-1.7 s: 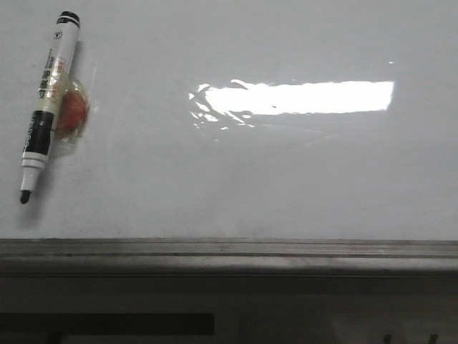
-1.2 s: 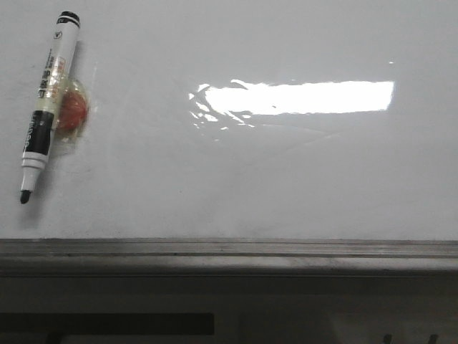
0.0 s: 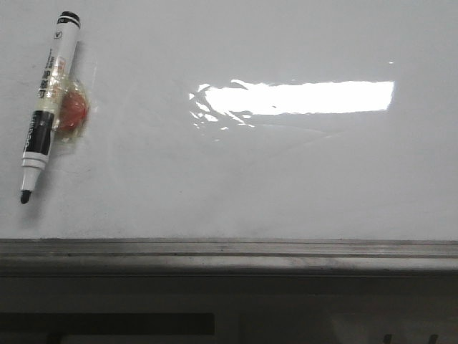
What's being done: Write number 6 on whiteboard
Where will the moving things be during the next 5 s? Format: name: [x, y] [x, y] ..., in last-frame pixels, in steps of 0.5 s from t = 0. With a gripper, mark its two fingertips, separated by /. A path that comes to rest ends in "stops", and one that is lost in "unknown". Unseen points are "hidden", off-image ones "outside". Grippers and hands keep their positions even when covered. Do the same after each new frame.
whiteboard marker with taped red magnet: [52, 105] [52, 105] [52, 105] [52, 105] [52, 105] [52, 105] [52, 105] [52, 105] [52, 105] [55, 105] [62, 103]
left gripper: outside outside outside outside outside outside outside outside [33, 118]/[16, 123] [65, 137]/[43, 133] [68, 149]/[52, 138]

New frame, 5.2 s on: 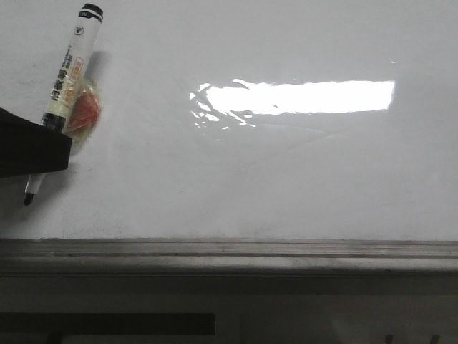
whiteboard marker with taped red magnet: [65, 102] [86, 110] [132, 88] [139, 83] [145, 80] [161, 59] [194, 10] [175, 34] [217, 54] [182, 74] [173, 79]
left gripper: [69, 153]/[56, 140] [77, 170]/[65, 148] [99, 159]/[87, 123] [109, 150]/[98, 113] [112, 149]/[103, 111] [114, 148]/[107, 110] outside outside outside outside outside
right gripper: outside outside [405, 92]/[423, 103] [204, 33]/[271, 45] [154, 46]/[206, 54] [125, 54]/[167, 59] outside [163, 9]/[195, 20] [211, 20]/[240, 29] [171, 45]/[203, 52] [161, 49]/[195, 55]

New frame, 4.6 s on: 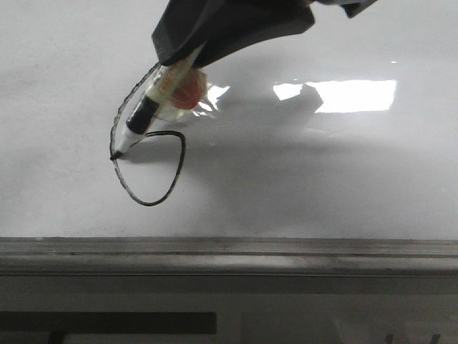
whiteboard marker with taped red magnet: [170, 79] [174, 79] [177, 79] [181, 80] [175, 80] [157, 73] [140, 69] [34, 89] [32, 93] [30, 97] [31, 98]
left gripper: outside outside outside [150, 127]/[139, 104] [149, 146]/[129, 104] [142, 148]/[120, 111] [134, 144]/[109, 115] [47, 136]/[32, 130] [50, 133]/[27, 134] [52, 130]/[22, 139] outside
right gripper: [158, 50]/[190, 57] [161, 48]/[197, 54] [164, 47]/[203, 52] [167, 45]/[209, 49] [156, 43]/[200, 49] [139, 32]/[185, 40] [114, 24]/[190, 36] [125, 21]/[203, 33] [126, 20]/[204, 33] [126, 20]/[204, 32] [156, 11]/[201, 16]

